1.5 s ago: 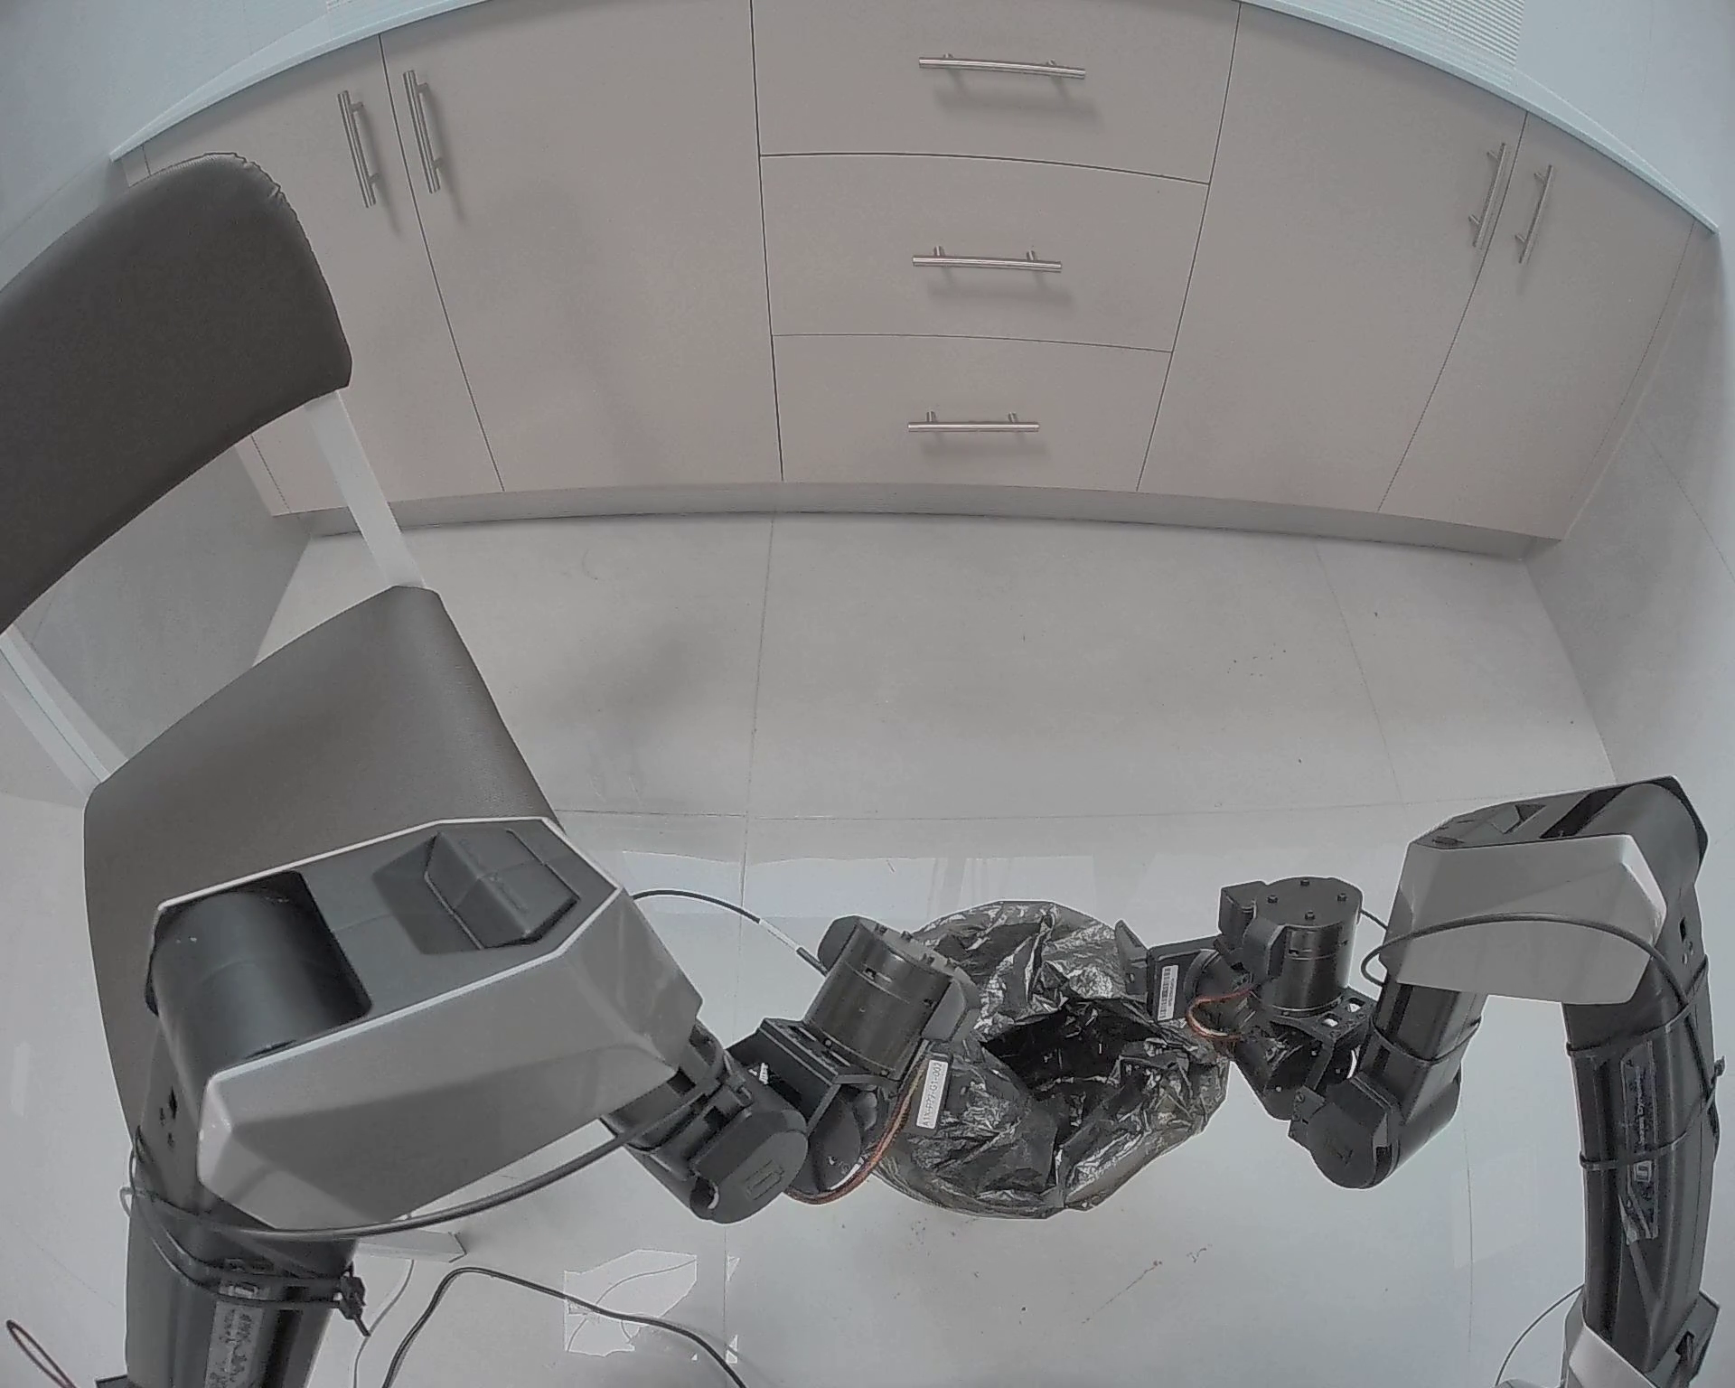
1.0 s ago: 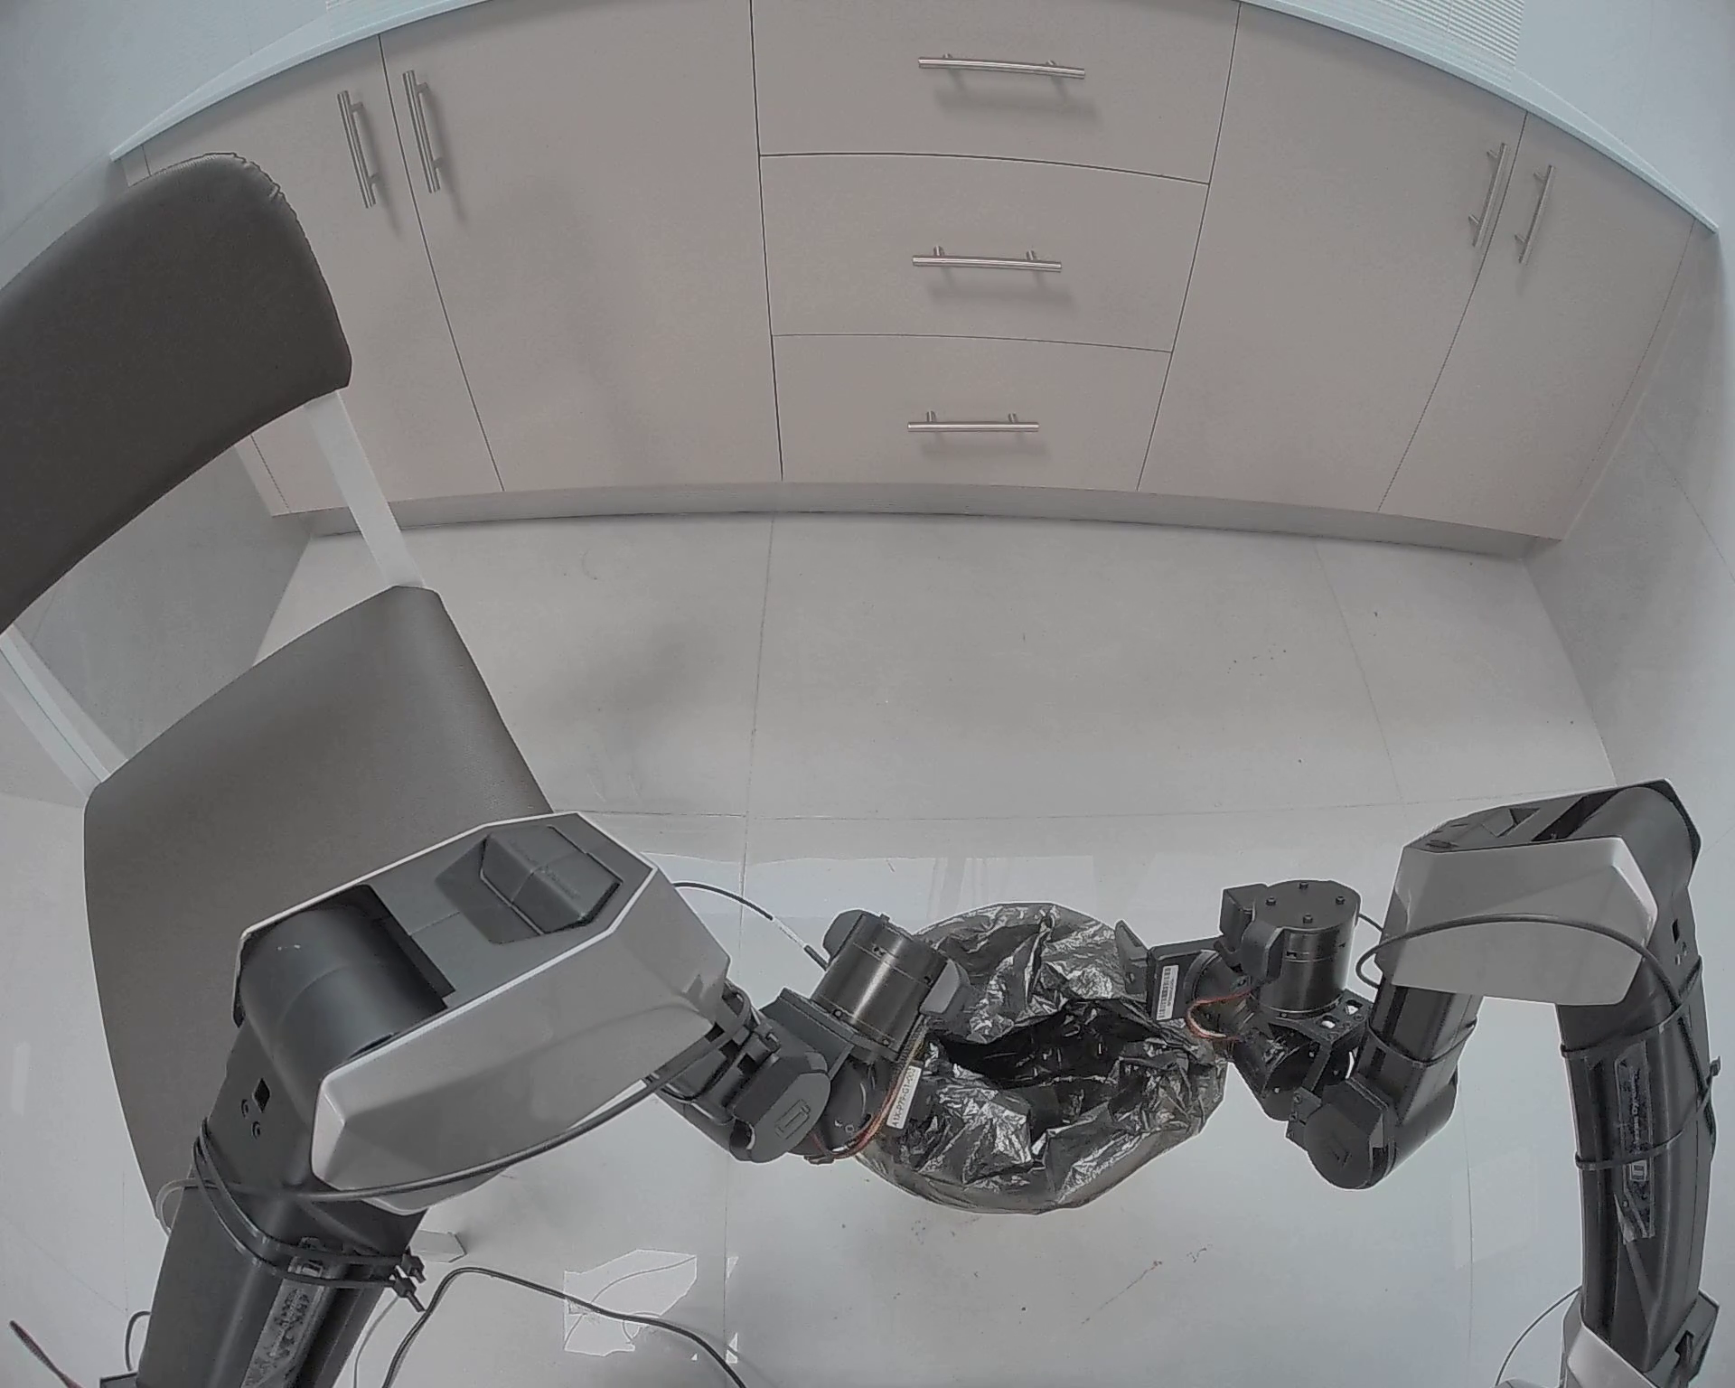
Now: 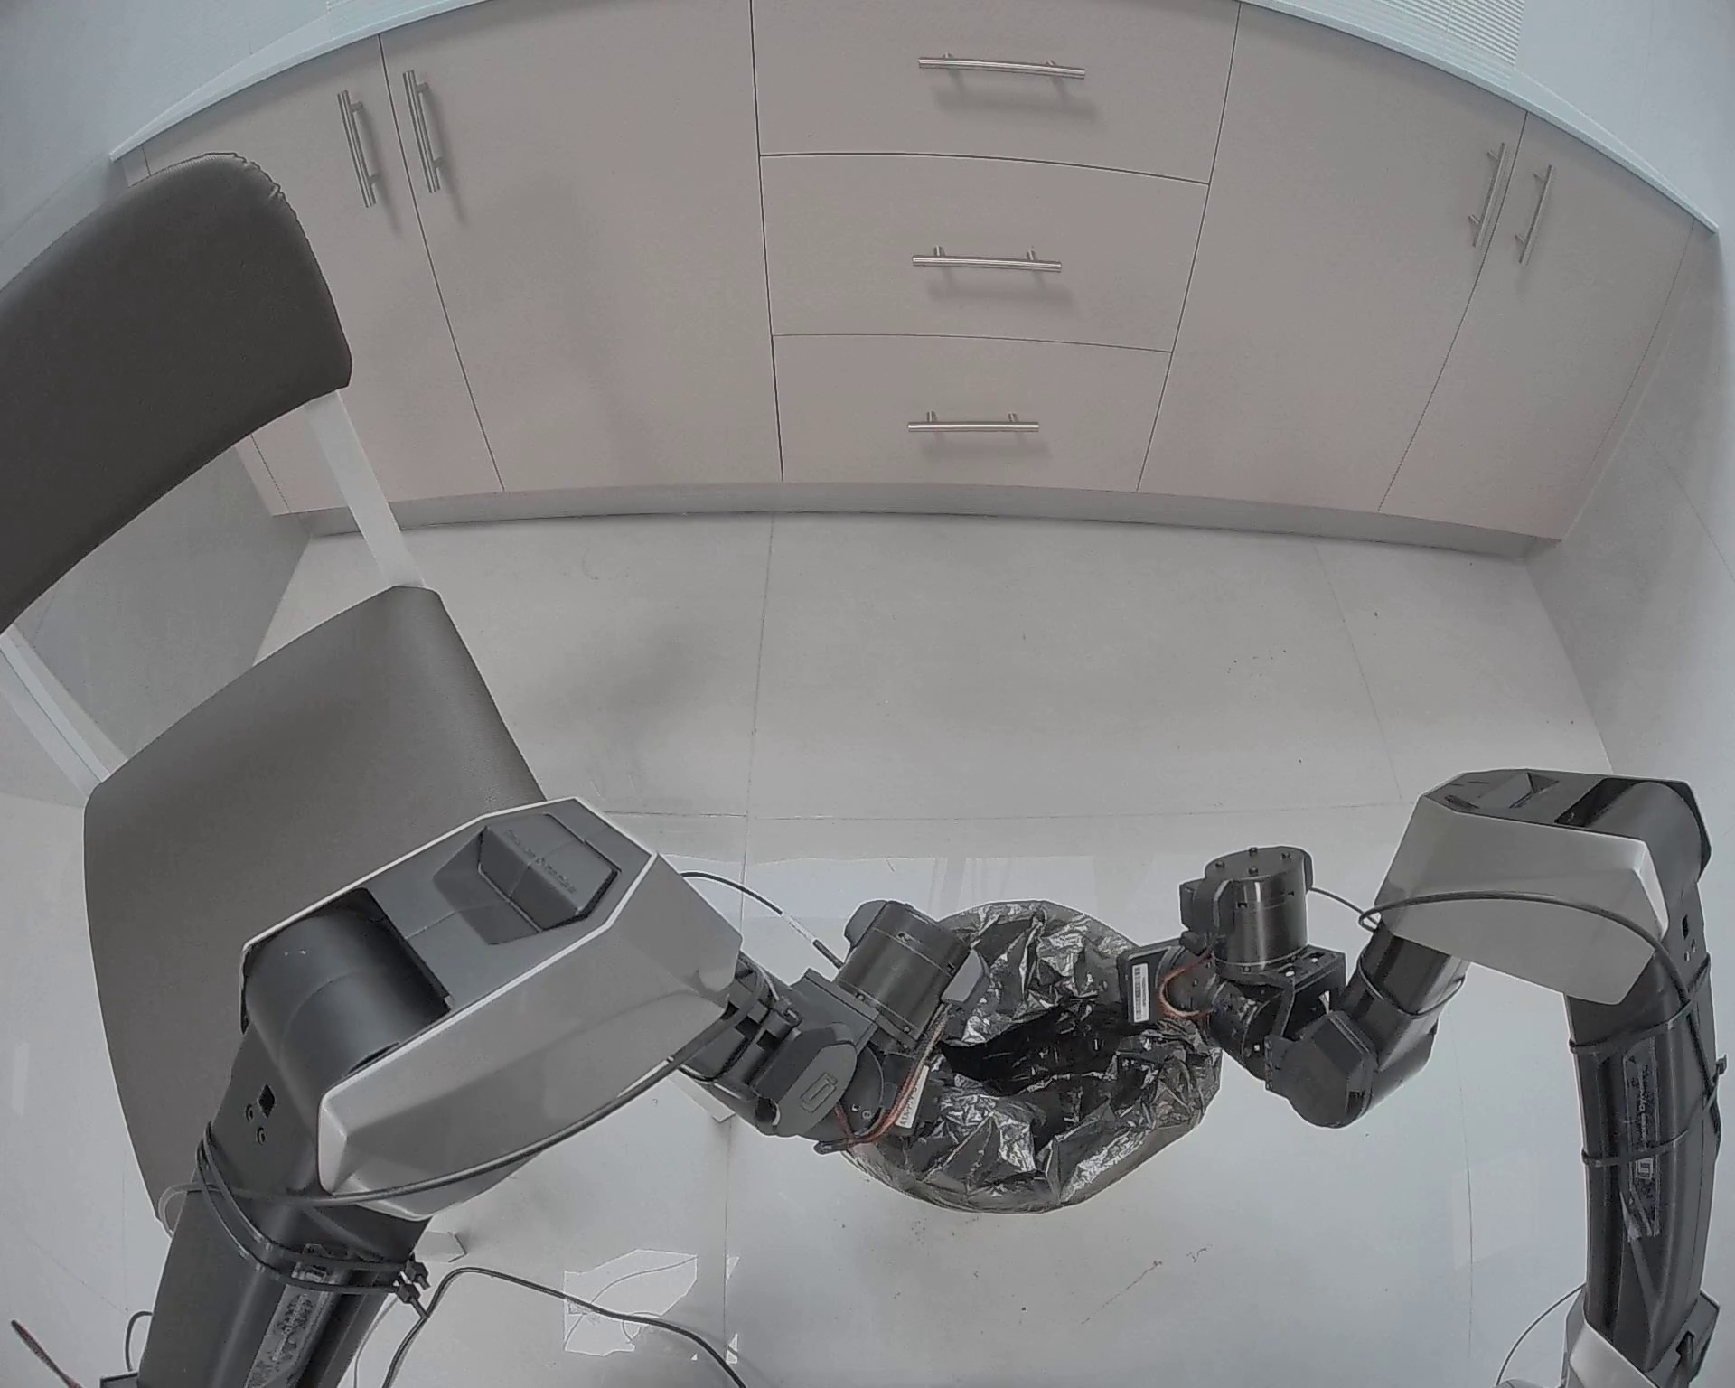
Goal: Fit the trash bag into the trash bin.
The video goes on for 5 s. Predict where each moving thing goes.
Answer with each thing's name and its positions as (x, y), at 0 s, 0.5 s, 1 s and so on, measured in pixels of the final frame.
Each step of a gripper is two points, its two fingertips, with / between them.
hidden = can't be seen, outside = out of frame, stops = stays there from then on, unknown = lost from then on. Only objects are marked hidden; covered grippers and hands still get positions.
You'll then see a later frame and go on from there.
robot's left gripper: (777, 1062)/(905, 1097) (813, 1072)/(945, 1109) (842, 1090)/(979, 1122) (867, 1110)/(1000, 1143) (856, 1120)/(984, 1164) (870, 1097)/(1001, 1133) (912, 1011)/(1072, 1033) (712, 865)/(938, 876) (147, 891)/(292, 857) (4, 1087)/(87, 1057) (5, 1186)/(73, 1155)
robot's right gripper: (1101, 950)/(1215, 924) (1122, 928)/(1231, 906) (1112, 938)/(1224, 915) (1112, 917)/(1226, 898) (1115, 907)/(1229, 891) (1127, 902)/(1242, 888) (1146, 875)/(1261, 864) (1216, 799)/(1327, 799) (1231, 727)/(1333, 735) (1221, 742)/(1314, 749) (1206, 1047)/(1295, 1041)

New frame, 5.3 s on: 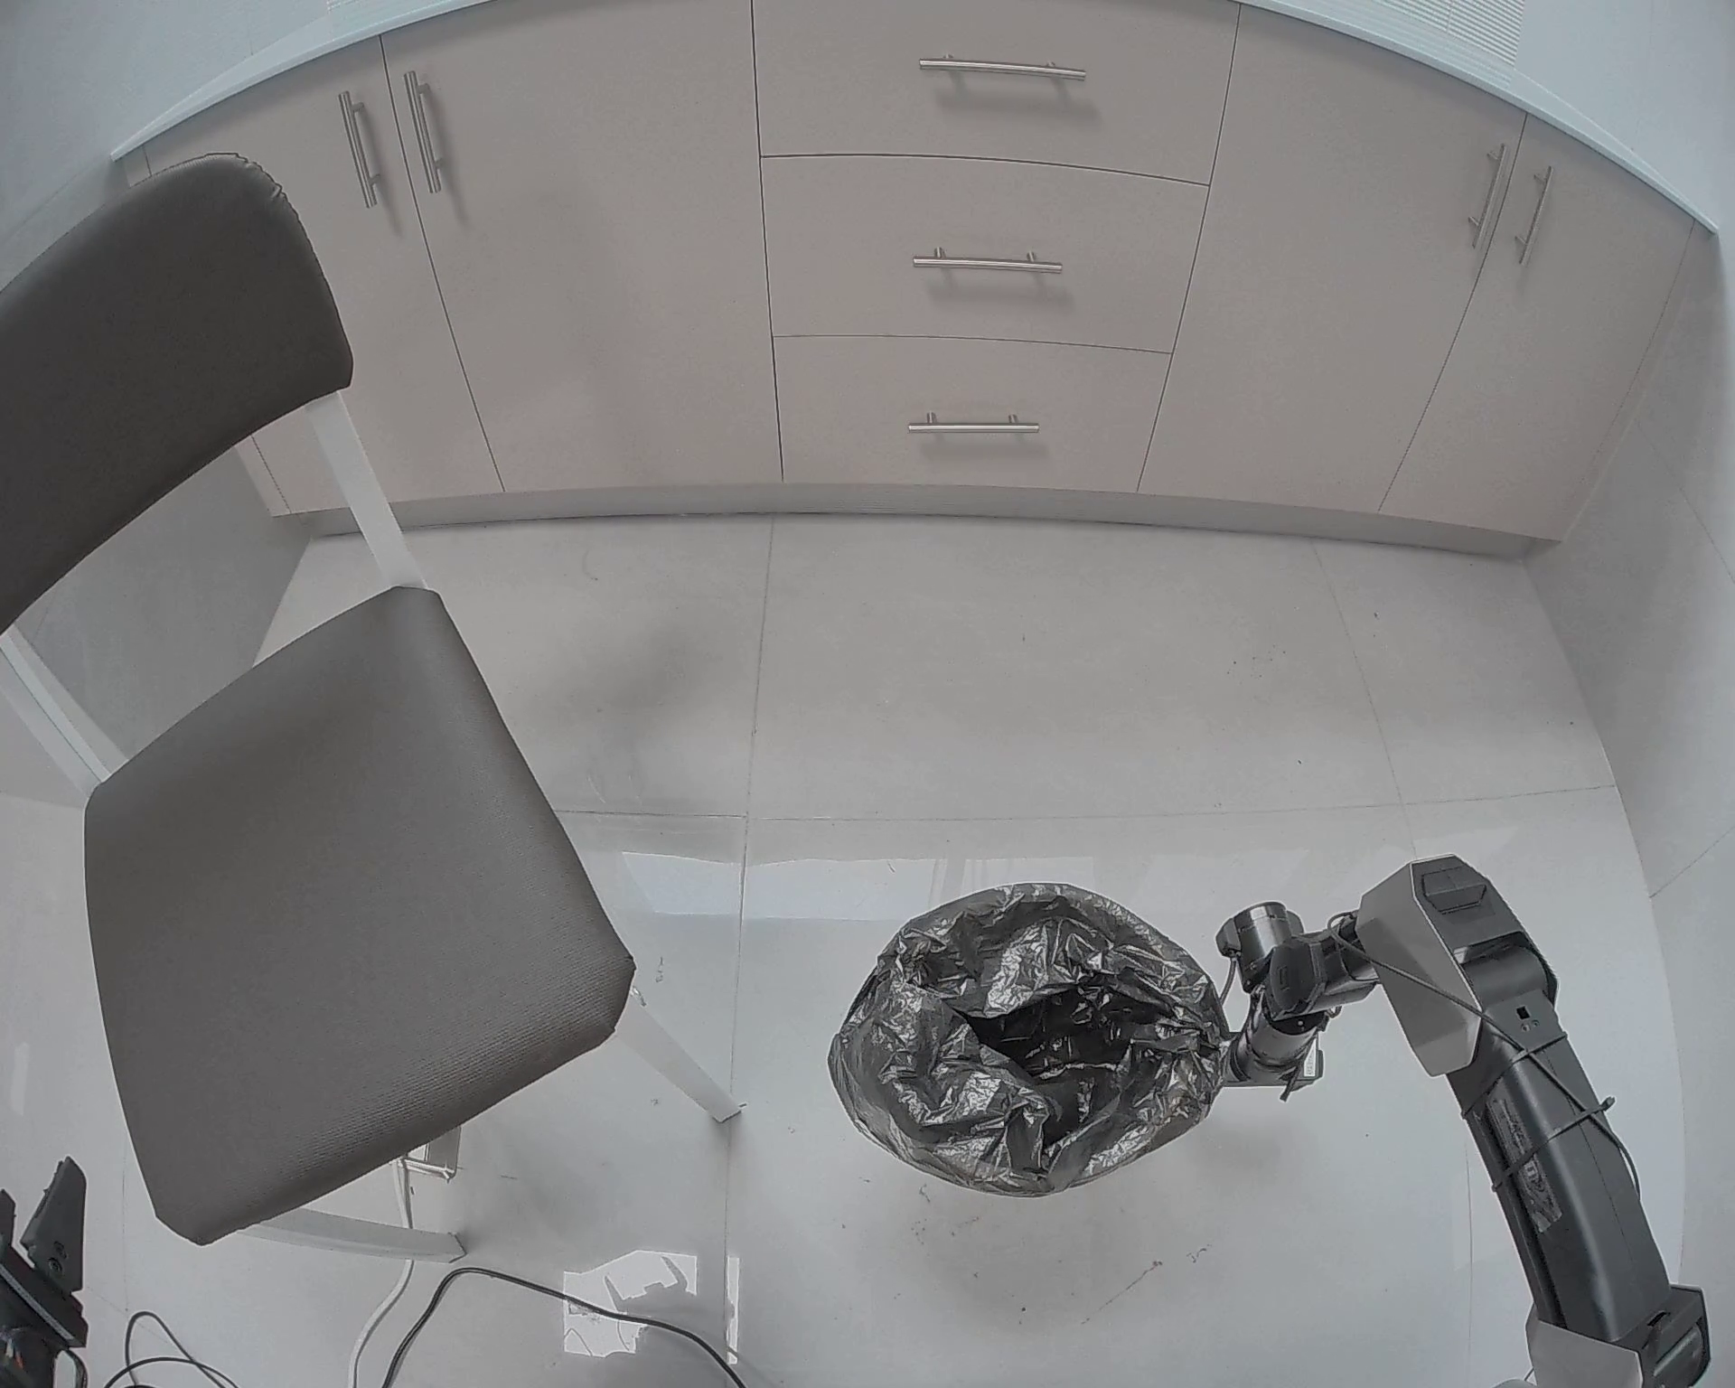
robot's left gripper: (11, 1201)/(77, 1170) (17, 1207)/(83, 1178) (17, 1207)/(83, 1181) (20, 1213)/(91, 1193) (23, 1218)/(92, 1199) (27, 1224)/(97, 1205) stops
robot's right gripper: (1205, 1087)/(1294, 1084) (1213, 1068)/(1303, 1074) (1199, 1021)/(1284, 1051) (1150, 1011)/(1234, 1045) (1132, 1031)/(1215, 1061) (1127, 1051)/(1210, 1083) (1146, 1069)/(1194, 1088) (1175, 1095)/(1178, 1096) (1171, 1085)/(1248, 1113) (1150, 1117)/(1236, 1153) (1133, 1111)/(1214, 1151)

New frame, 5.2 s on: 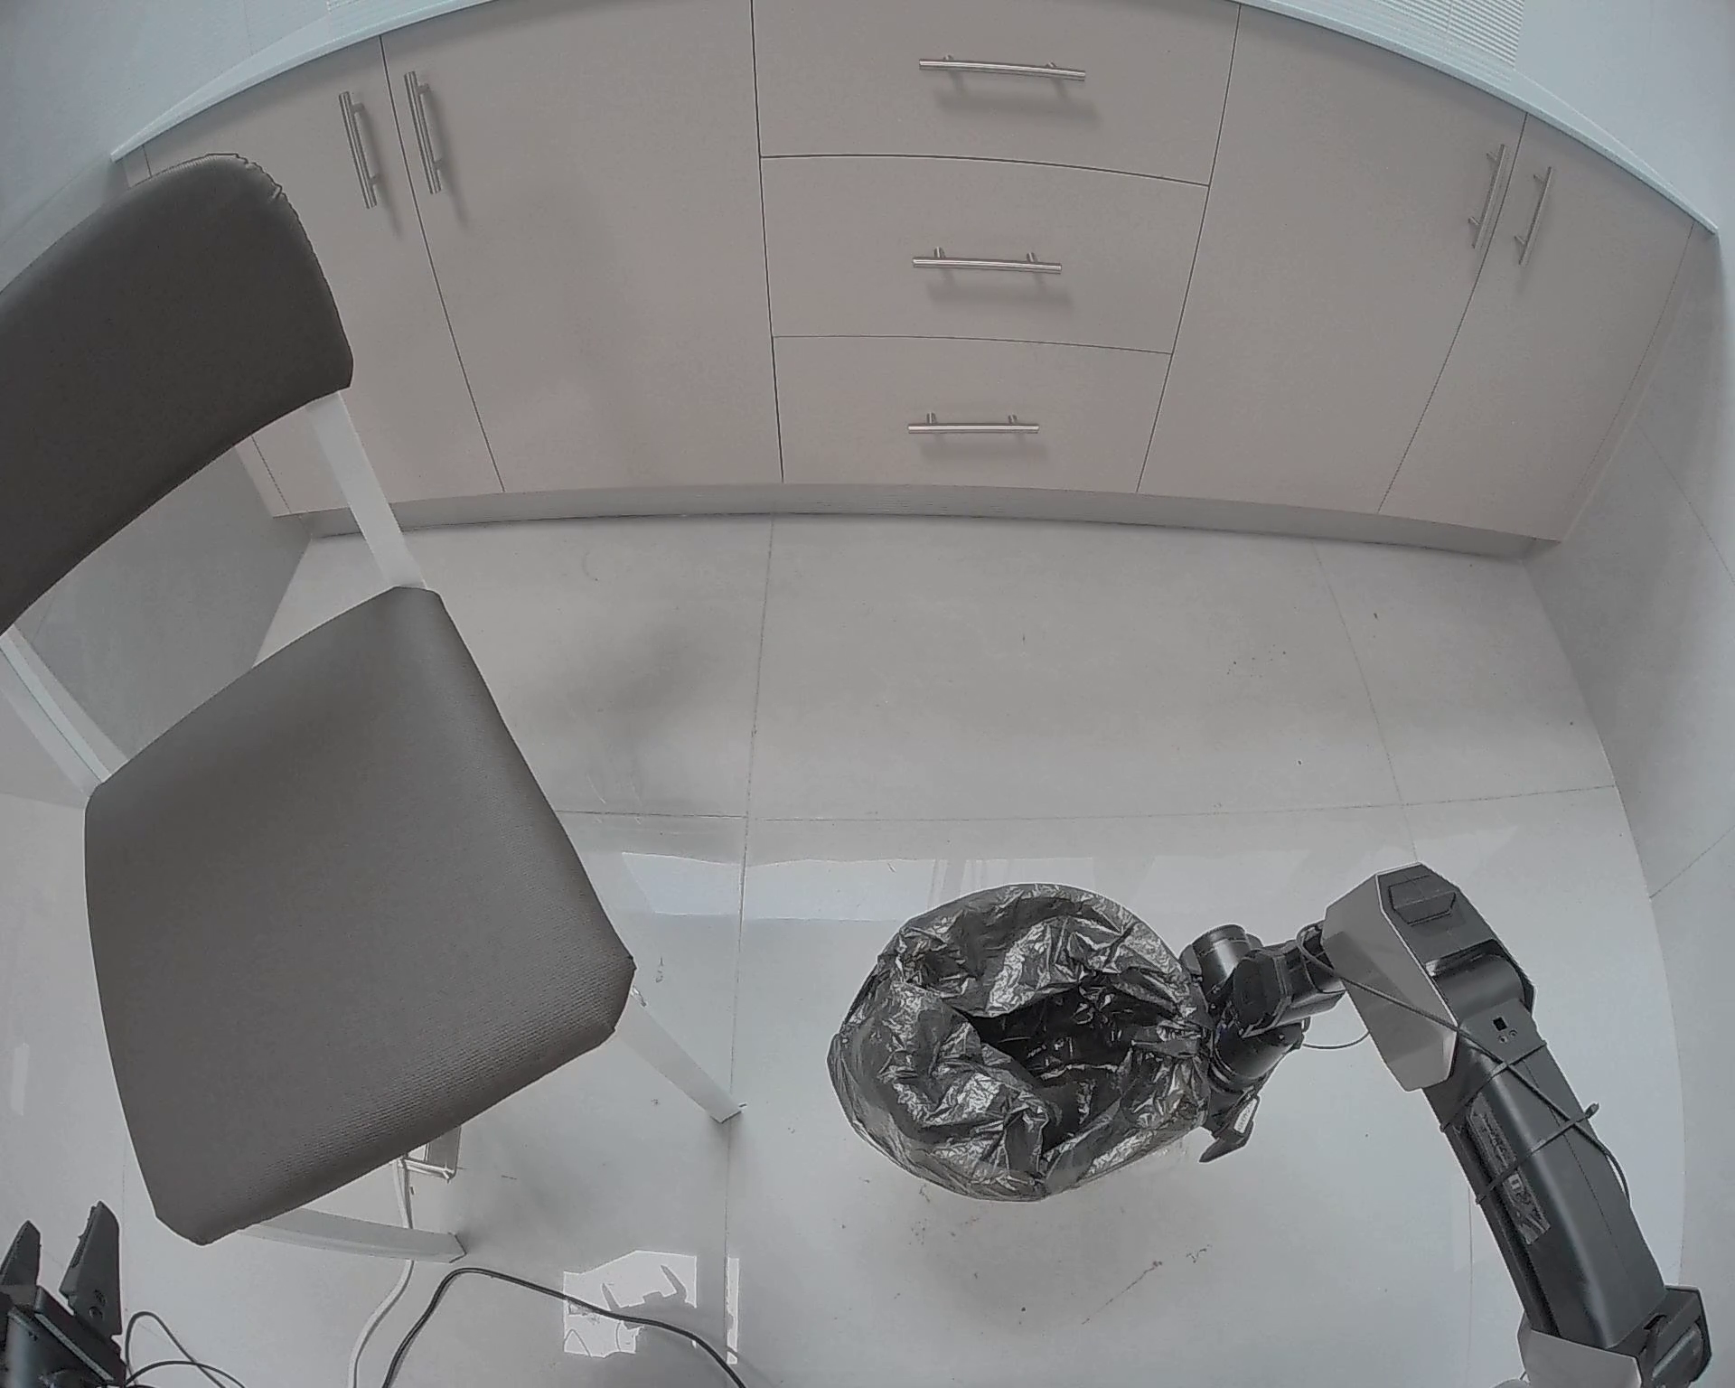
white crumpled wad: hidden hidden (1182, 1134) (1214, 1103) (1274, 985) (1266, 889) (1196, 881) (1117, 935) (1084, 988) (1057, 1031) (1057, 1033)
robot's left gripper: (36, 1232)/(108, 1213) (36, 1232)/(109, 1214) (36, 1233)/(109, 1214) (28, 1224)/(97, 1203) outside/(72, 1194) outside/(68, 1154) (33, 1148)/(148, 1188) (57, 1158)/(173, 1207) (53, 1162)/(159, 1197) (40, 1158)/(153, 1193) (67, 1163)/(191, 1223)
robot's right gripper: (1126, 1114)/(1206, 1156) (1126, 1123)/(1195, 1158) (1153, 1139)/(1169, 1147) (1218, 1105)/(1234, 1113) (1294, 964)/(1311, 974) (1278, 868)/(1297, 879) (1178, 853)/(1203, 858) (1121, 924)/(1149, 926) (1073, 991)/(1101, 990) (1060, 1017)/(1088, 1016) (1060, 1018)/(1088, 1017)

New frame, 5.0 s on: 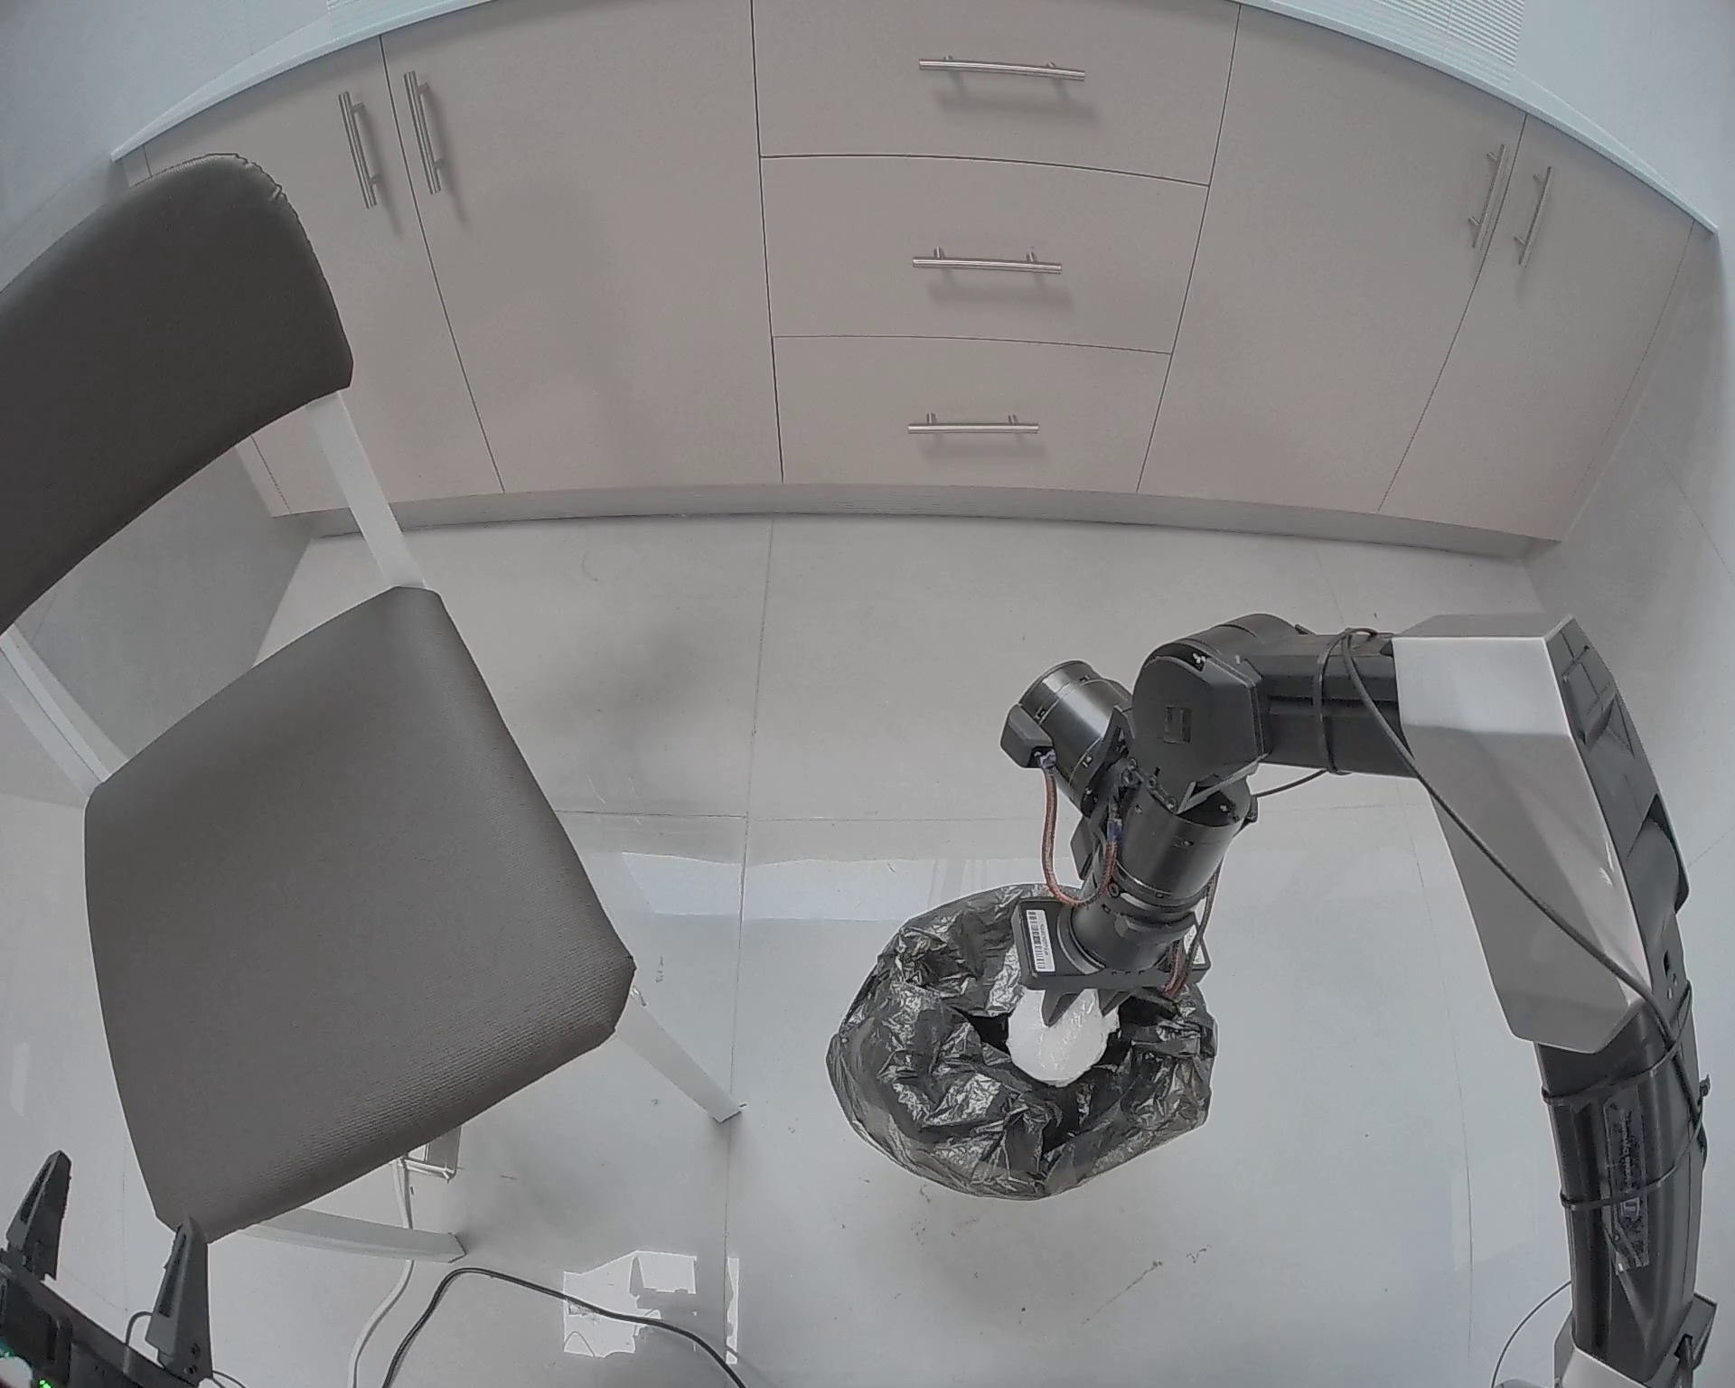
robot's right gripper: (1060, 1018)/(1088, 1017) (1061, 1020)/(1089, 1018) (1012, 1023)/(1142, 1011) (1015, 1019)/(1154, 1004) (1018, 1014)/(1156, 999) (1021, 1009)/(1160, 995) (1029, 997)/(1169, 983) (1055, 953)/(1196, 943) (1166, 850)/(1309, 848) (1429, 692)/(1558, 708) (1679, 615)/outside

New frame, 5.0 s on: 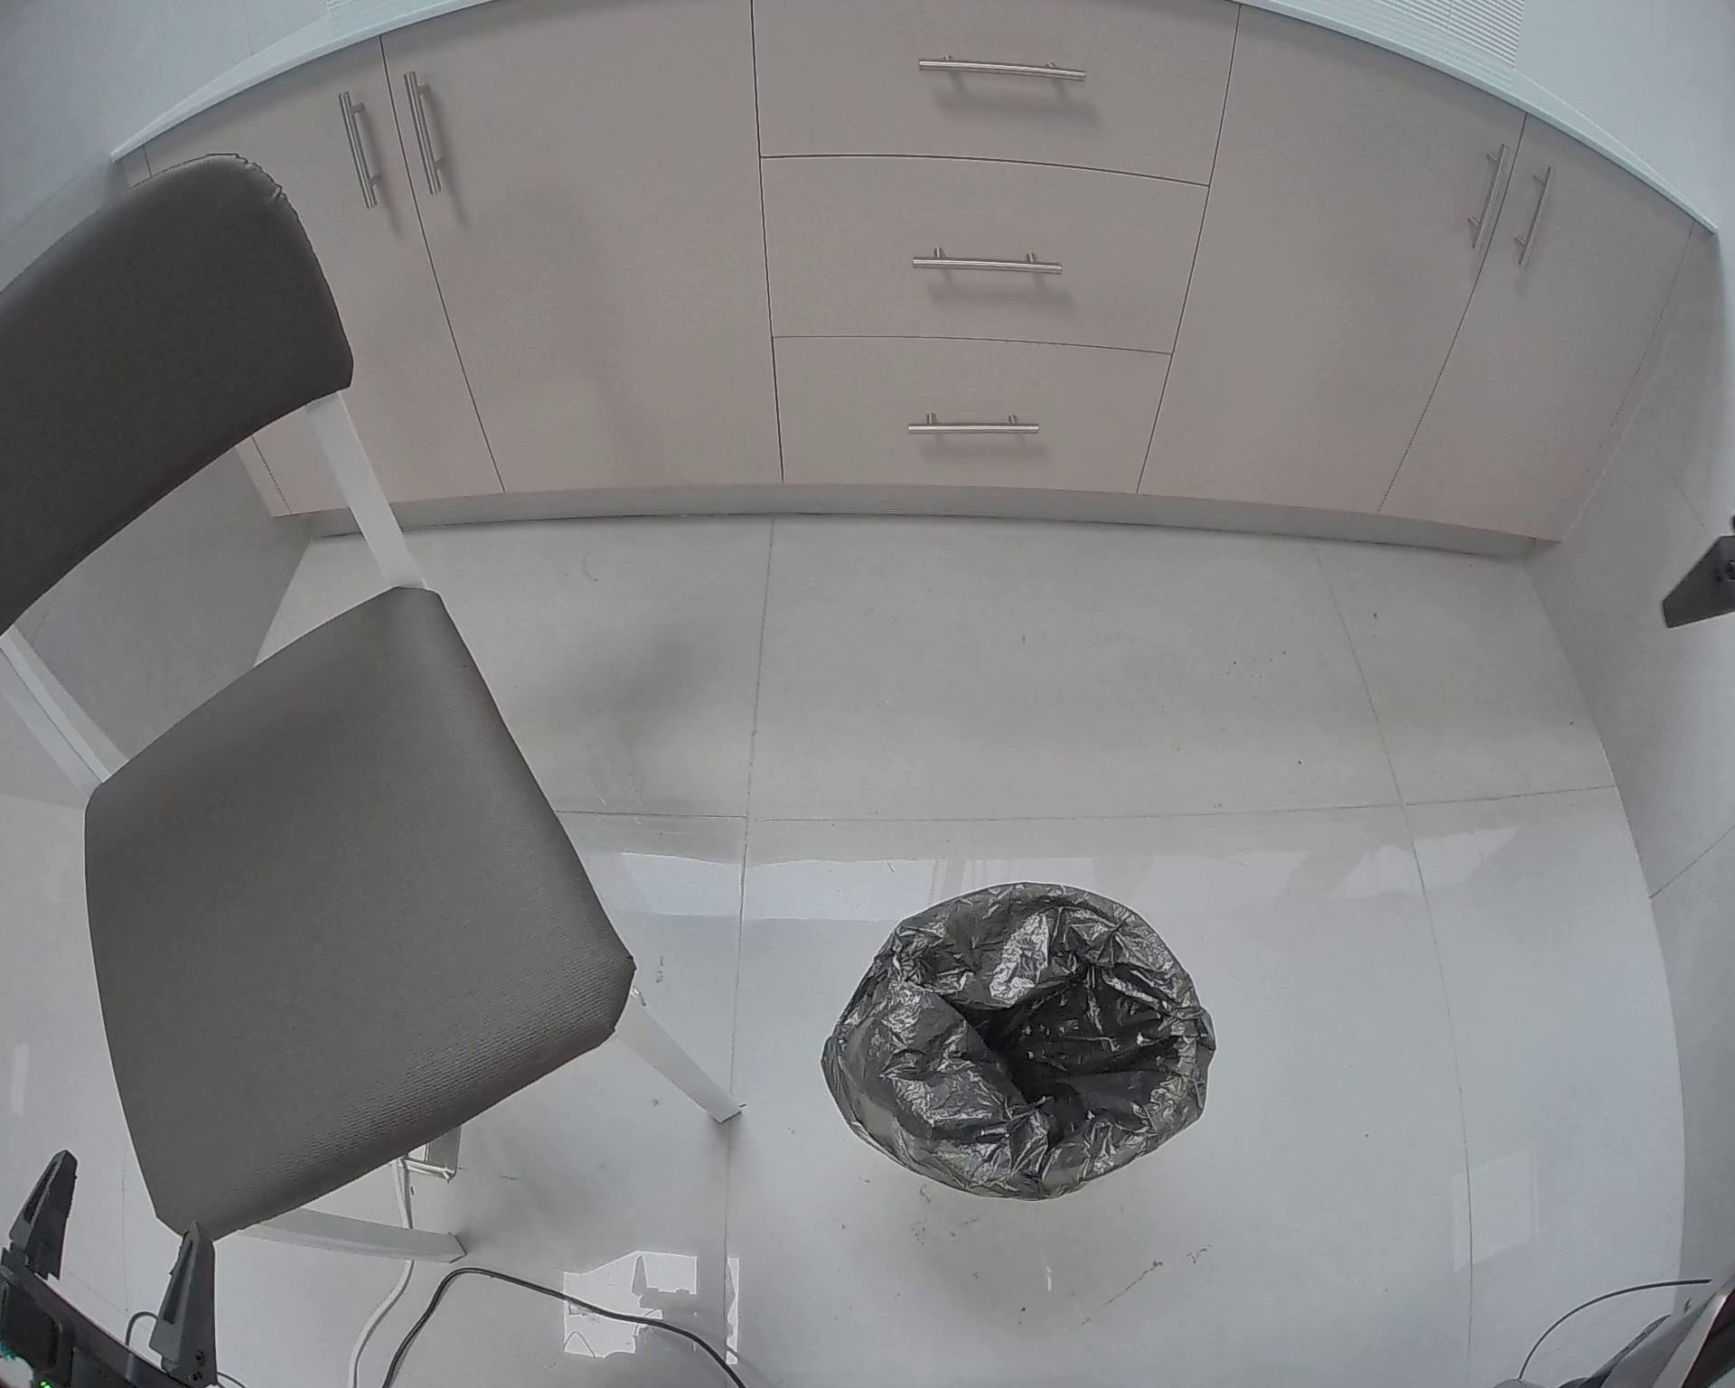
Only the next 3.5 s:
robot's right gripper: (1679, 615)/outside outside outside outside outside outside (1613, 1190)/(1712, 1104) (1625, 1174)/(1721, 1105)

